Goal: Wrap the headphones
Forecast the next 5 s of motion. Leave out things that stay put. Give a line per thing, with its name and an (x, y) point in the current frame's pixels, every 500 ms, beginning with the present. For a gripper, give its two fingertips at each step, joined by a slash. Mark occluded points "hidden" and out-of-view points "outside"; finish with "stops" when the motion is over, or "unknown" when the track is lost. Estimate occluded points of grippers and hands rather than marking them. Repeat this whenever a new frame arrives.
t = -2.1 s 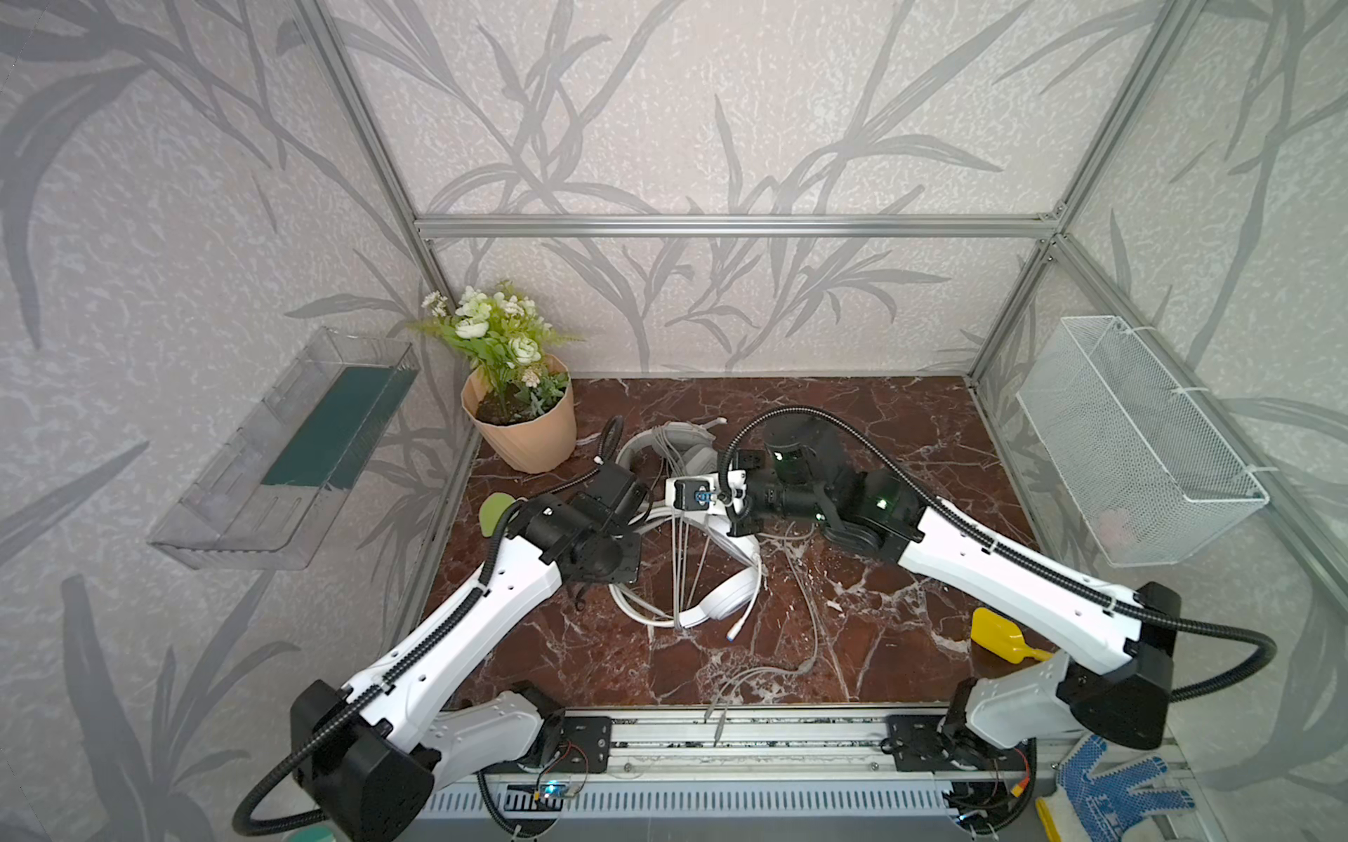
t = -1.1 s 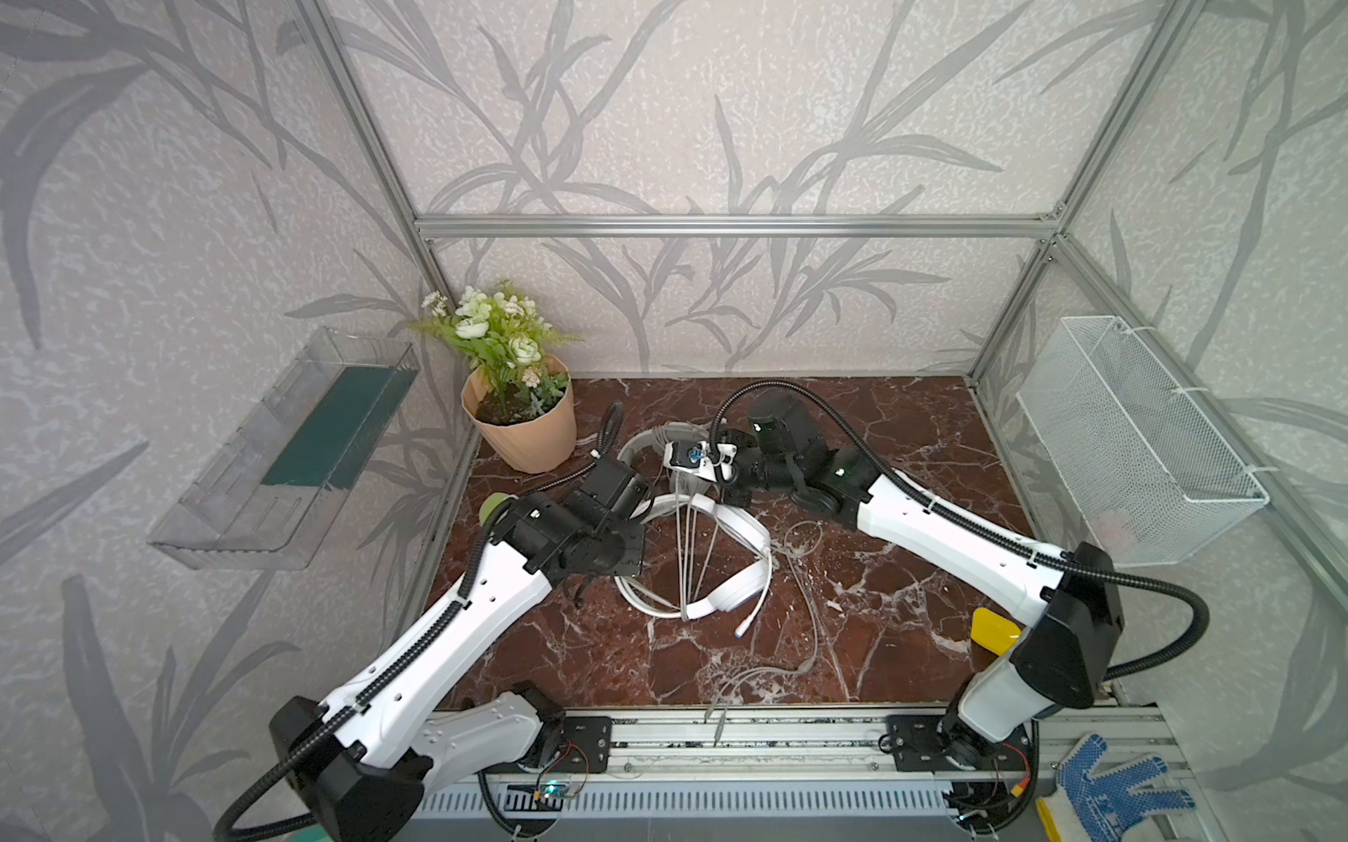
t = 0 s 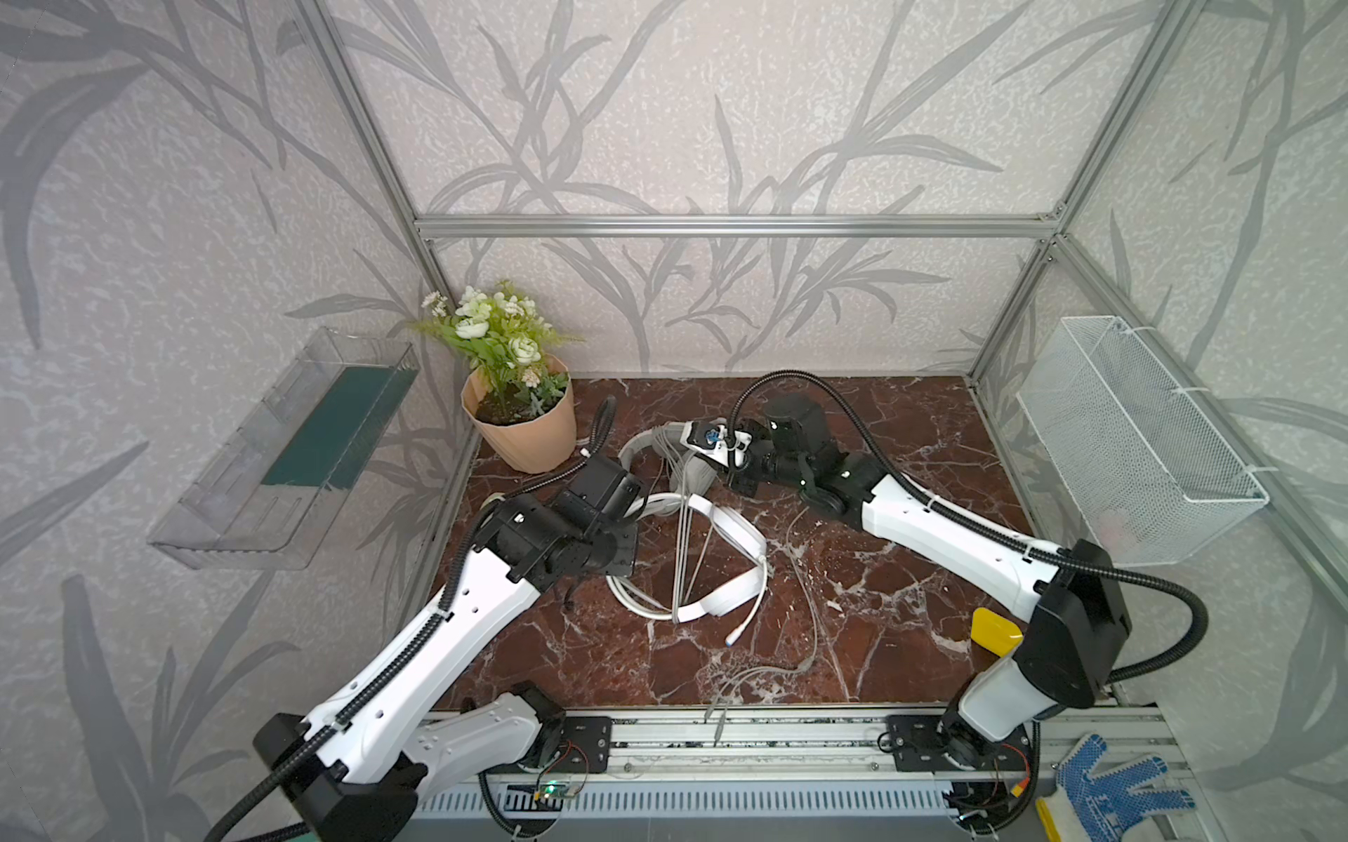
white wired headphones: (693, 558) (684, 555) (685, 547) (694, 545) (701, 539) (708, 522) (712, 520) (717, 513) (721, 503) (718, 482) (693, 449)
left gripper: (623, 568)/(623, 556) (615, 567)/(615, 554) (615, 561)/(615, 549) (621, 557)/(621, 544) (626, 549)/(626, 537) (628, 535)/(628, 522) (630, 530)/(630, 518) (632, 523)/(632, 511) (635, 515)/(634, 502) (633, 499)/(630, 487) (615, 477)/(611, 464)
right gripper: (727, 476)/(729, 467) (732, 481)/(735, 473) (745, 481)/(749, 474) (756, 474)/(760, 467) (754, 474)/(758, 467) (758, 493)/(762, 486) (760, 501)/(765, 495) (757, 503)/(761, 497) (751, 508)/(756, 502) (739, 524)/(744, 517) (717, 558)/(720, 551)

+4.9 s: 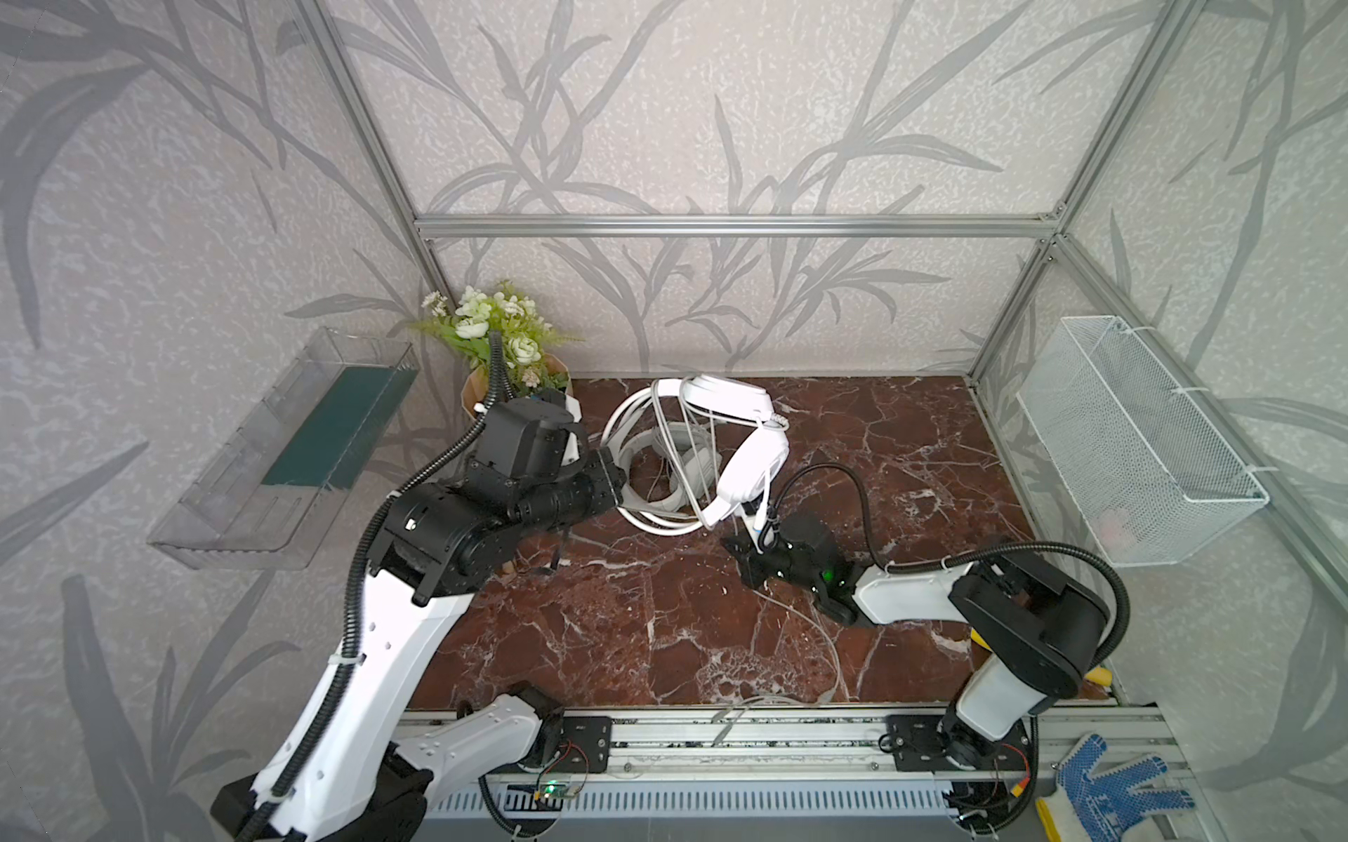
white wired headphones: (701, 453) (670, 439) (666, 460) (668, 481) (670, 493) (671, 510) stops
left gripper: (621, 478)/(617, 465) (598, 474)/(593, 461) (598, 491)/(597, 479) (601, 511)/(601, 498) (603, 520)/(603, 507) (604, 533)/(604, 520) (603, 537)/(603, 524) (604, 535)/(604, 522) (606, 539)/(606, 526) stops
right gripper: (725, 545)/(729, 539) (695, 595)/(697, 586) (691, 630)/(693, 621) (693, 648)/(695, 640) (694, 658)/(696, 650) (683, 634)/(687, 627) (673, 612)/(679, 606) (660, 567)/(666, 561) (663, 531)/(670, 526) (665, 507)/(671, 503) (669, 471)/(676, 466)

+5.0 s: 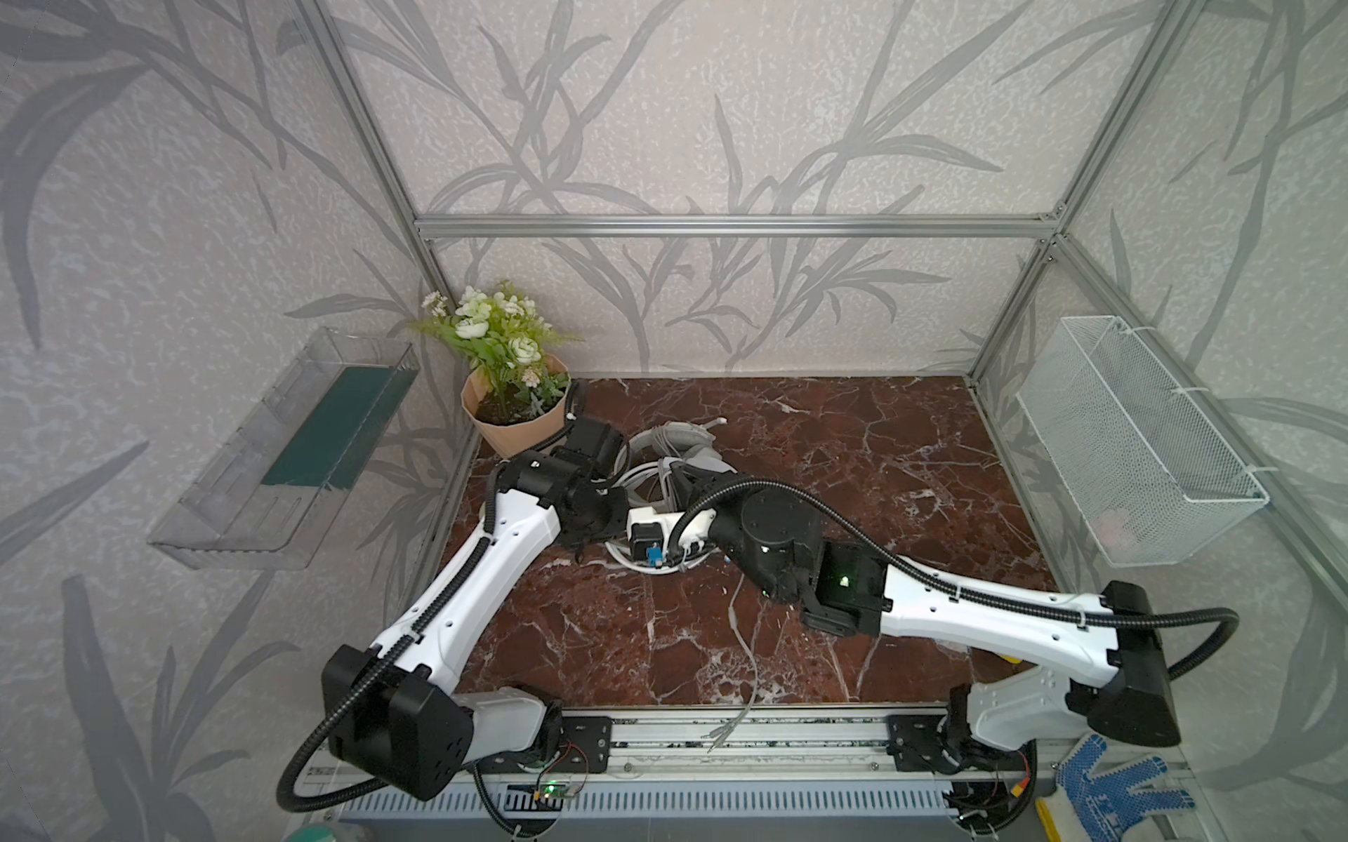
white wired headphones: (676, 518) (679, 521) (685, 525) (693, 530) (704, 535) (706, 535) (702, 538) (697, 541) (697, 541) (691, 533) (691, 528)
right gripper: (670, 467)/(676, 463) (682, 436)/(688, 432) (679, 425)/(686, 421) (671, 429)/(677, 424) (674, 438)/(679, 432) (676, 450)/(680, 444) (682, 450)/(686, 444) (688, 450)/(693, 444) (693, 448)/(697, 442) (708, 447)/(712, 441) (738, 457)/(743, 450)

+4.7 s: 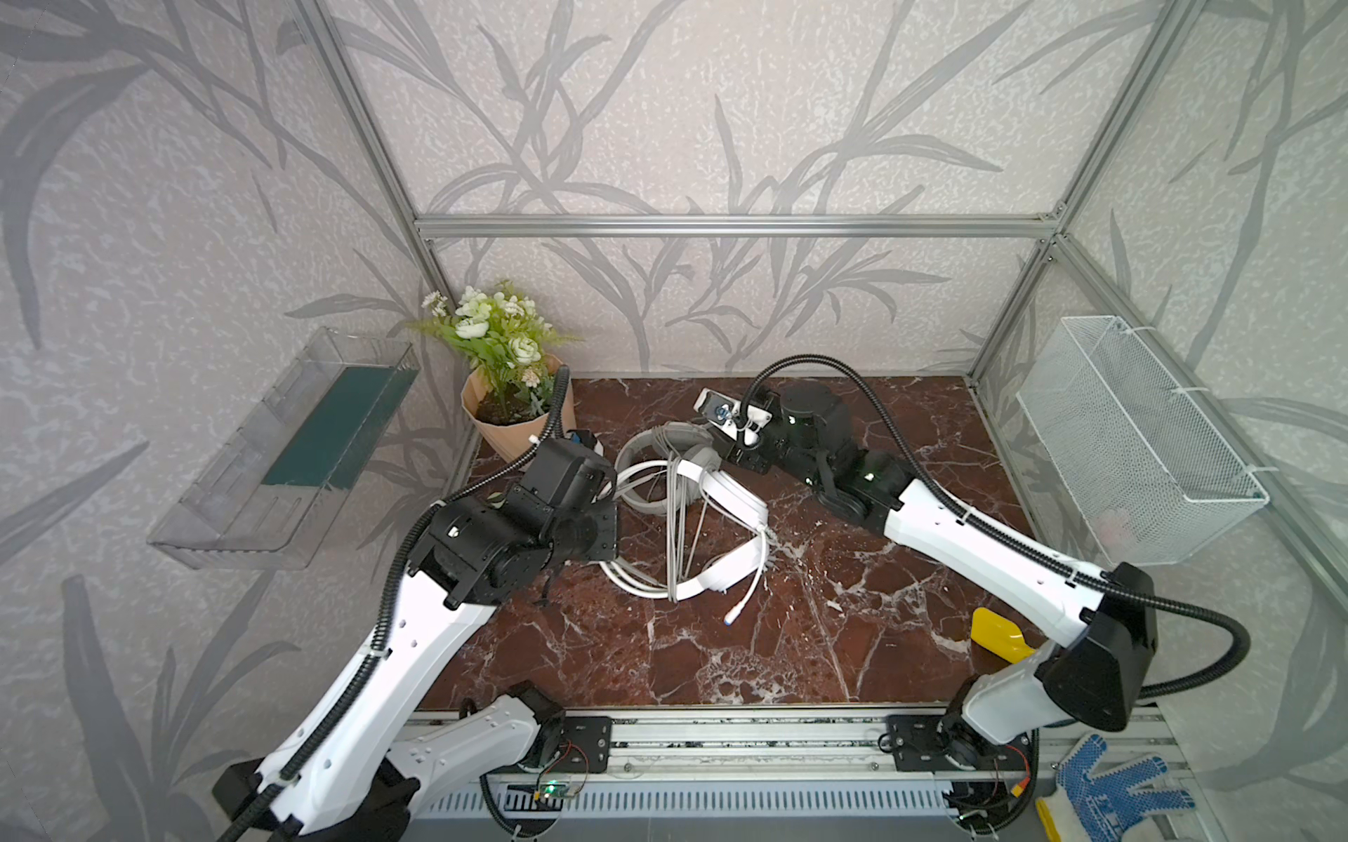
left gripper: (613, 543)/(613, 530) (614, 537)/(614, 525) (615, 531)/(615, 518) (618, 522)/(618, 509) stops
right gripper: (714, 446)/(718, 440) (754, 464)/(759, 457) (781, 487)/(787, 480) (757, 531)/(762, 525) (727, 561)/(730, 554) (701, 570)/(704, 562) (695, 565)/(697, 556) (693, 562)/(695, 554) (697, 566)/(700, 558) (706, 573)/(710, 566) (709, 574)/(713, 568)

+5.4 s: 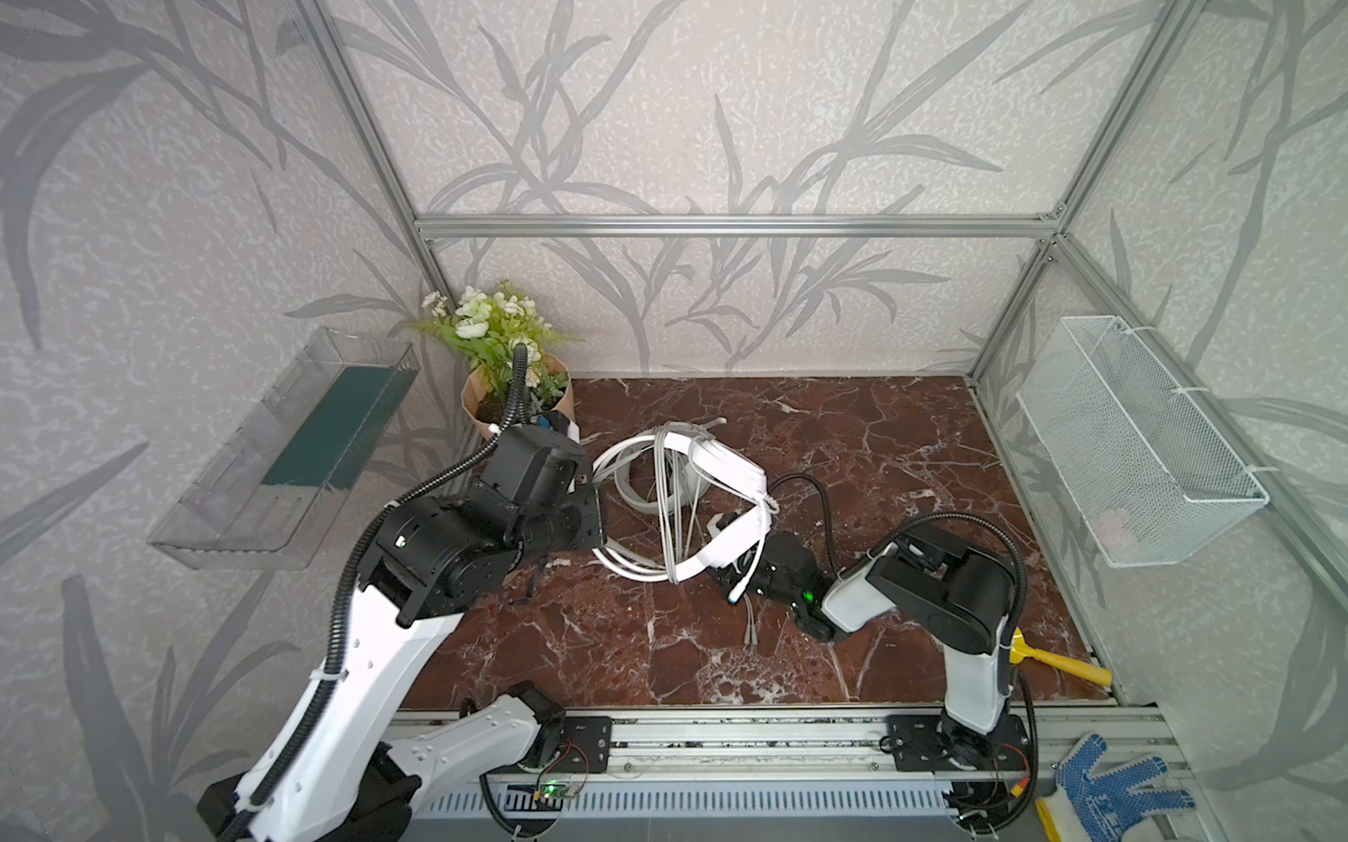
white wired headphones: (685, 507) (680, 497) (672, 474) (661, 482) (663, 492) (663, 499) (664, 502) (666, 513) (669, 523) stops
left gripper: (602, 520)/(602, 507) (598, 512)/(596, 499) (596, 499)/(594, 486) (592, 509)/(590, 497) (595, 521)/(593, 508) (596, 526)/(596, 514) (597, 528)/(597, 516) (599, 537)/(599, 525) (604, 546)/(604, 533) stops
right gripper: (706, 573)/(710, 566) (685, 579)/(689, 573) (674, 598)/(678, 592) (655, 631)/(657, 623) (656, 644)/(658, 635) (665, 647)/(668, 639) (674, 653)/(678, 644) (668, 653)/(672, 645) (667, 625)/(672, 619) (665, 590)/(671, 584) (659, 574)/(666, 568)

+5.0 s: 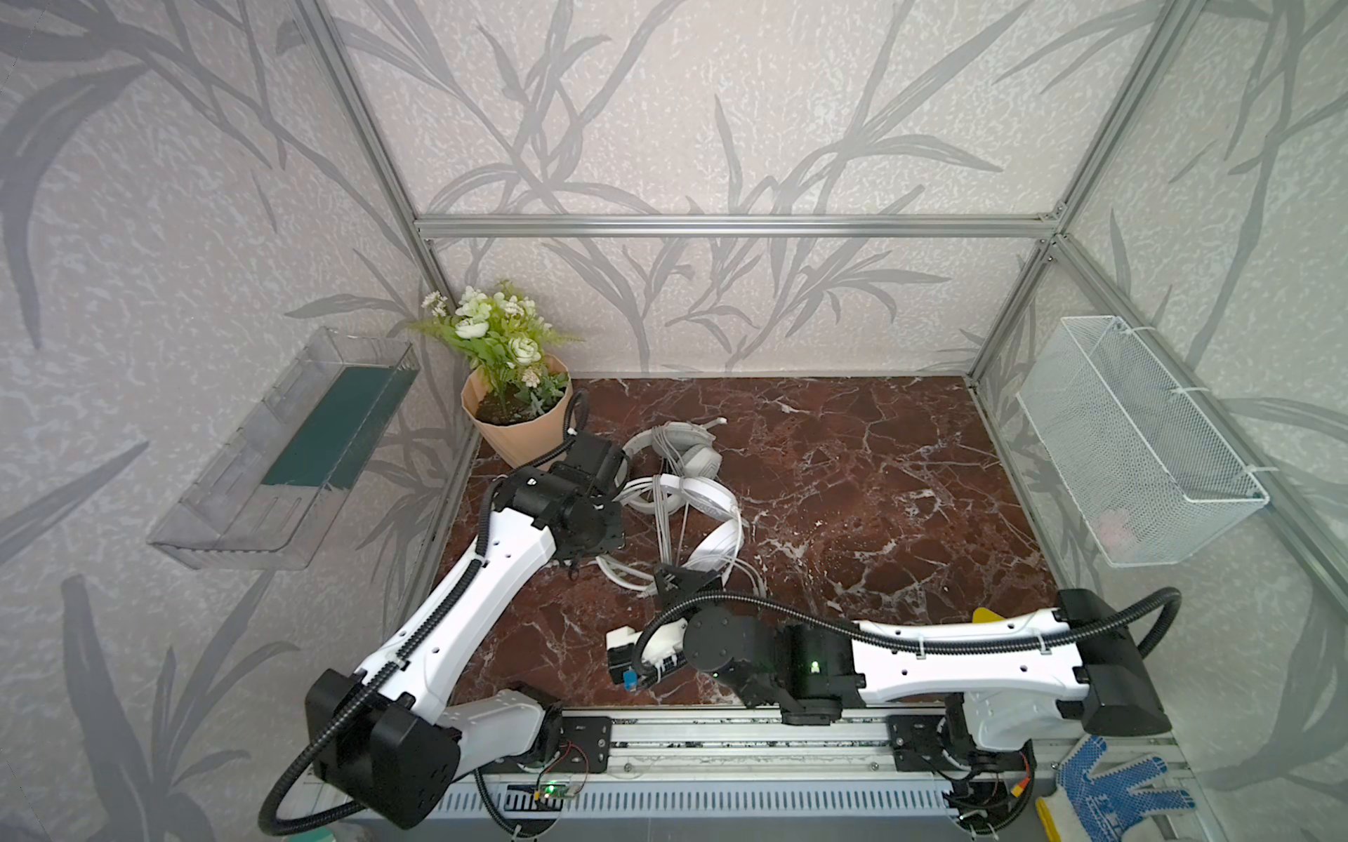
white wired headphones: (672, 533) (672, 533) (674, 529) (674, 527) (674, 526) (674, 526) (674, 526) (674, 531) (675, 531) (680, 533) (695, 549)
left gripper: (609, 554)/(609, 541) (609, 554)/(609, 541) (609, 552)/(609, 539) (609, 550)/(609, 537) (609, 549)/(609, 537) (609, 549)/(609, 537) (609, 551)/(609, 538) (611, 554)/(611, 542) (612, 556)/(612, 543) (620, 558)/(620, 546) (638, 568)/(638, 556)
right gripper: (659, 575)/(666, 568) (659, 562)/(666, 556) (657, 546)/(664, 540) (654, 534)/(660, 527) (655, 530)/(661, 524) (658, 537)/(663, 530) (661, 553)/(664, 546) (663, 564)/(665, 556) (660, 550)/(663, 542) (665, 533)/(671, 526) (697, 524)/(704, 518)

